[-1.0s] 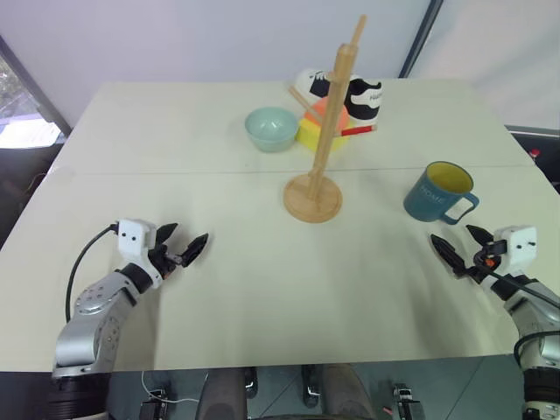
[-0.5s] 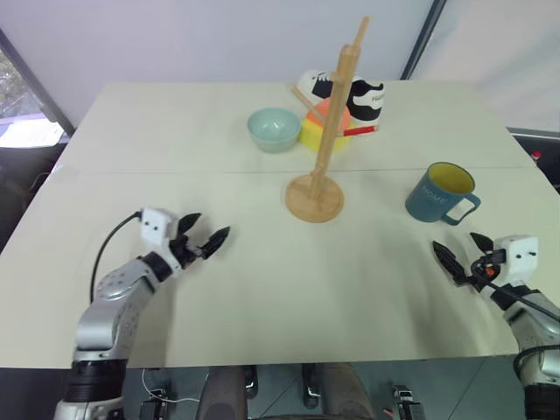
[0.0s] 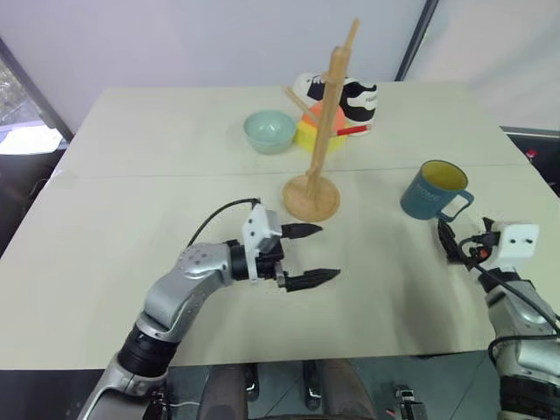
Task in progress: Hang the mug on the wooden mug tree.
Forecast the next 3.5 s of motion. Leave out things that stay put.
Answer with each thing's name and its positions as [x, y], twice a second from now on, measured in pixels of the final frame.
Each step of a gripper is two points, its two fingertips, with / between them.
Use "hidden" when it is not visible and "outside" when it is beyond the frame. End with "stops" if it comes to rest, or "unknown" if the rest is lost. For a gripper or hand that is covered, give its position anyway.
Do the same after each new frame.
blue mug with yellow interior: [436, 191] [436, 191] [436, 191] [435, 195] [420, 193] [391, 177] [362, 160] [348, 155]
left gripper: [323, 228]/[340, 271] [316, 228]/[334, 269] [312, 227]/[329, 268] [311, 225]/[329, 266] [304, 222]/[323, 261] [286, 209]/[307, 246] [268, 197]/[290, 232] [262, 192]/[283, 226]
right gripper: [439, 219]/[483, 218] [443, 214]/[485, 217] [444, 211]/[483, 217] [445, 209]/[470, 210] [434, 201]/[448, 197] [405, 173]/[414, 168] [375, 146]/[380, 139] [361, 136]/[365, 128]

